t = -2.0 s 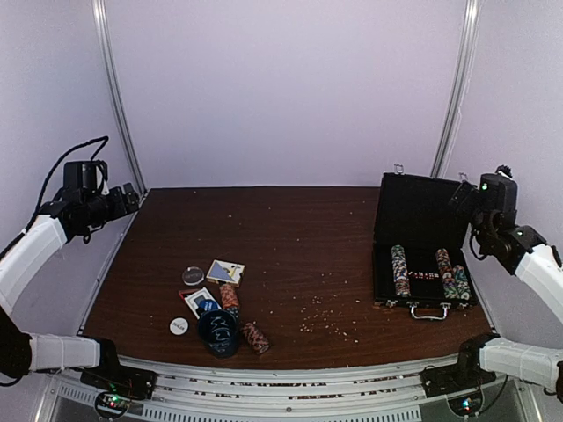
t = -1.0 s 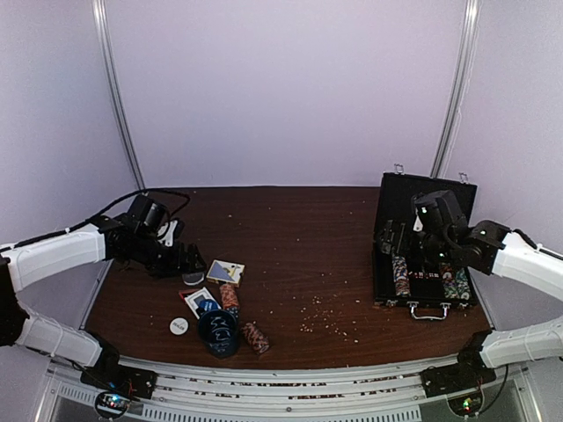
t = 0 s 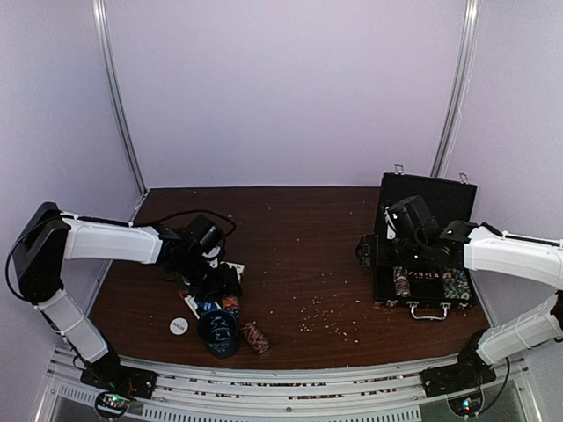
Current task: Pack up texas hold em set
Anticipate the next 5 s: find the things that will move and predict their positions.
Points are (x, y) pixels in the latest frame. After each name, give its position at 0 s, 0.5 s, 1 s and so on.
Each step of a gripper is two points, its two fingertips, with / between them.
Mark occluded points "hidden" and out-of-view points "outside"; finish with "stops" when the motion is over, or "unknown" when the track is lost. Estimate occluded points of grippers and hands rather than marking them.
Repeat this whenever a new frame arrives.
orange poker chip stack: (229, 296) (230, 297) (231, 295) (265, 297) (293, 301) (306, 305) (314, 309) stops
robot's left gripper: (220, 300)/(242, 294) (222, 300)/(242, 296) (226, 296)/(241, 293) (259, 291)/(273, 288) (296, 273)/(309, 271) (297, 275)/(314, 273) (260, 271)/(286, 268) (232, 264)/(260, 263) (222, 268)/(250, 271) (210, 268)/(236, 270) (212, 267)/(237, 270)
robot's right gripper: (356, 251)/(389, 252) (356, 247)/(389, 249) (355, 249)/(388, 247) (355, 240)/(388, 238) (362, 243)/(394, 243) (350, 260)/(381, 259) (339, 276)/(368, 278) (311, 299)/(340, 307) (299, 303)/(327, 308) (306, 304)/(330, 307) (307, 306)/(329, 309)

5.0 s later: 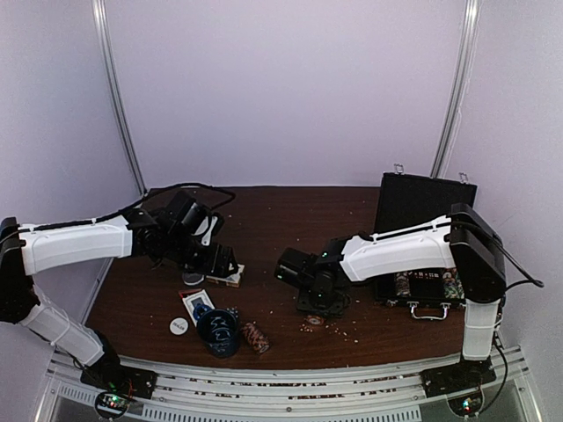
orange poker chip stack: (317, 310) (318, 308) (322, 299) (382, 269) (400, 272) (392, 276) (388, 280) stops
robot's left gripper: (212, 267)/(237, 270) (212, 267)/(237, 269) (211, 266)/(236, 267) (207, 255)/(233, 254) (210, 250)/(236, 246) (210, 252)/(236, 247) (210, 254)/(237, 248) (203, 250)/(230, 242) (201, 256)/(228, 247) (200, 263)/(227, 253) (197, 268)/(224, 258)
robot's right gripper: (309, 307)/(330, 310) (310, 308)/(326, 309) (312, 299)/(328, 300) (376, 262)/(391, 265) (394, 270)/(408, 271) (383, 274)/(396, 275) (379, 278)/(394, 279) (384, 262)/(401, 263) (386, 262)/(395, 263) (381, 268)/(388, 269) (382, 273)/(389, 274)

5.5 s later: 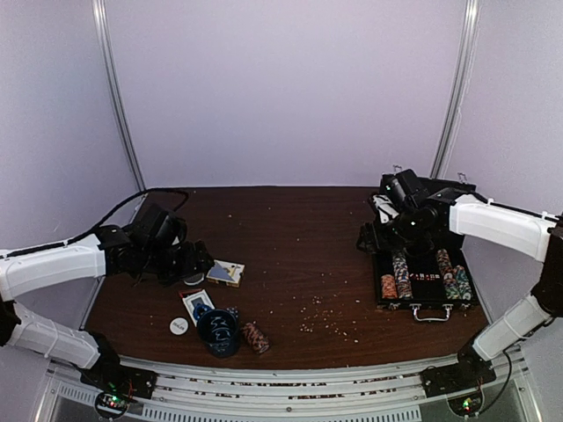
red and black poker chip stack: (255, 338) (255, 338) (255, 338) (259, 332) (260, 329) (287, 320) (333, 297) (368, 268) (391, 251) (387, 255) (386, 264)
robot's left gripper: (185, 273)/(212, 262) (172, 268)/(199, 257) (172, 267)/(200, 257) (172, 268)/(200, 259) (171, 268)/(199, 258) (171, 269)/(199, 258) (171, 270)/(199, 260) (169, 271)/(196, 258) (169, 271)/(197, 259) (173, 271)/(202, 260) (176, 270)/(204, 259)
robot's right gripper: (358, 247)/(381, 245) (294, 305)/(316, 291) (254, 336)/(272, 321) (255, 338)/(269, 328) (248, 332)/(259, 324) (266, 325)/(277, 316) (328, 306)/(341, 300) (354, 258)/(367, 255) (384, 247)/(397, 248) (380, 248)/(393, 250) (380, 261)/(392, 263)

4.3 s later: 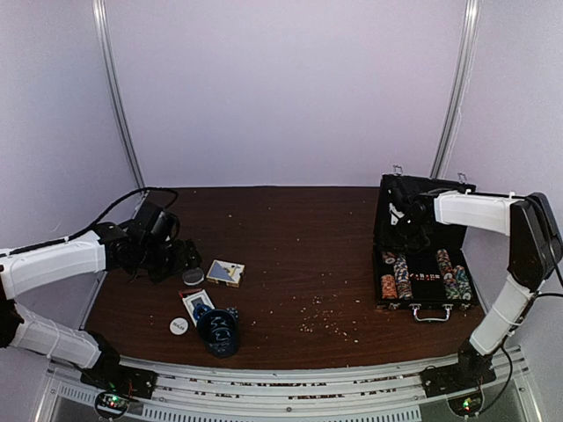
red and black poker chip stack: (388, 251) (386, 262) stops
robot's left gripper: (172, 271)/(200, 259) (175, 269)/(203, 258) (177, 271)/(205, 260) (176, 269)/(204, 257) (175, 267)/(202, 255) (172, 273)/(200, 262) (174, 290)/(200, 279) (180, 306)/(199, 293) (187, 306)/(200, 297) (189, 309)/(200, 301) (194, 306)/(199, 301)
robot's right gripper: (381, 247)/(393, 249) (381, 259)/(393, 261) (379, 263)/(391, 265) (377, 262)/(392, 265) (378, 242)/(394, 244) (378, 252)/(390, 253) (380, 264)/(392, 265) (371, 245)/(388, 247) stops

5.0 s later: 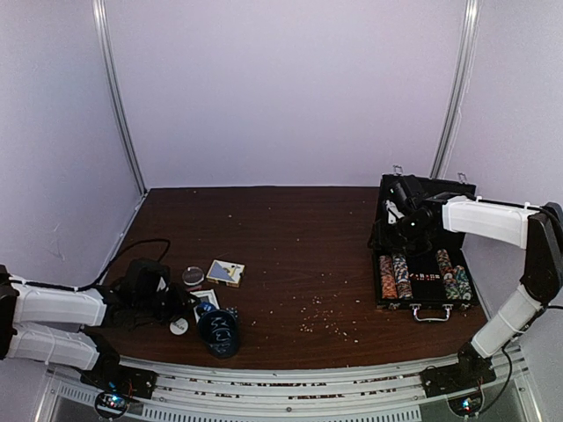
white playing card box: (206, 308) (206, 301) (219, 270) (272, 239) (301, 242) (303, 264) (305, 288) (305, 295) stops
blue small blind button: (207, 310) (234, 303) stops
robot's left gripper: (194, 305)/(199, 301) (194, 295)/(197, 293) (205, 265)/(208, 263) (258, 230)/(261, 229) (294, 231)/(296, 231) (292, 270)/(295, 269) (292, 282)/(307, 280) (224, 261)/(254, 256) (167, 324)/(197, 312) (171, 326)/(196, 318) (172, 327)/(194, 319)
robot's right gripper: (369, 245)/(386, 248) (369, 245)/(386, 248) (354, 238)/(370, 241) (319, 227)/(331, 234) (322, 227)/(330, 234) (331, 228)/(348, 234) (335, 230)/(356, 234) (338, 220)/(360, 222) (347, 221)/(371, 224) stops

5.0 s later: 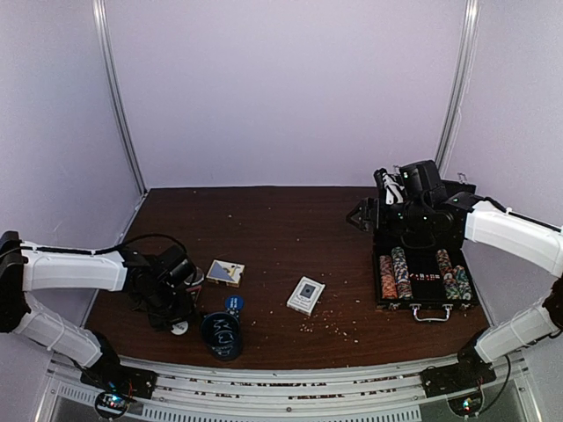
white dealer button: (179, 326) (179, 326) (179, 326) (179, 326) (188, 316) (212, 293) (243, 280) (270, 281) (283, 283) (289, 285) (310, 271)
robot's left gripper: (172, 327)/(194, 319) (167, 325)/(191, 319) (168, 329)/(191, 323) (171, 328)/(190, 324) (174, 325)/(191, 322) (201, 294)/(217, 290) (240, 279)/(255, 278) (268, 280)/(283, 280) (277, 284)/(292, 285) (283, 283)/(298, 285) (281, 283)/(302, 287)
robot's right gripper: (347, 218)/(371, 223) (347, 218)/(370, 223) (346, 219)/(369, 224) (346, 220)/(369, 225) (346, 220)/(369, 225) (330, 232)/(352, 237) (304, 259)/(322, 264) (292, 271)/(307, 278) (290, 272)/(301, 279) (289, 280)/(296, 285) (293, 283)/(293, 283)

